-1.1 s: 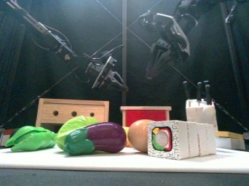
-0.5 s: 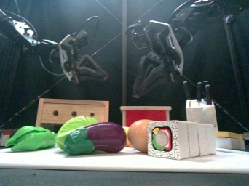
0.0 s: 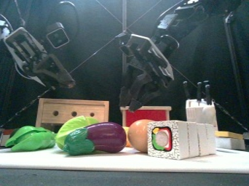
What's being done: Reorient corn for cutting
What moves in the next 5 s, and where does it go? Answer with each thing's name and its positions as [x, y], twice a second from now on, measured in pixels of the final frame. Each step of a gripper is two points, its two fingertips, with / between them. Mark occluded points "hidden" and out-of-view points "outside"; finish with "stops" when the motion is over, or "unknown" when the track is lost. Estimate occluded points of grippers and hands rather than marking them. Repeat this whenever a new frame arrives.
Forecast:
yellow toy corn: [125, 137] [125, 137] [125, 137] [125, 137] [126, 135] [121, 125] [124, 130] [129, 134] [130, 136] stops
left gripper: [71, 86]/[74, 83] [56, 70]/[60, 67] [54, 68]/[58, 65] [54, 71]/[58, 68] [55, 73]/[59, 70] stops
right gripper: [121, 106]/[131, 111] [113, 125]/[126, 125] [112, 129]/[131, 131] [109, 139]/[136, 141] [116, 139]/[133, 141] [109, 127]/[130, 130] [111, 135]/[135, 136] [115, 139]/[142, 141] [114, 142]/[145, 143] [111, 141]/[149, 143] [110, 139]/[150, 141]

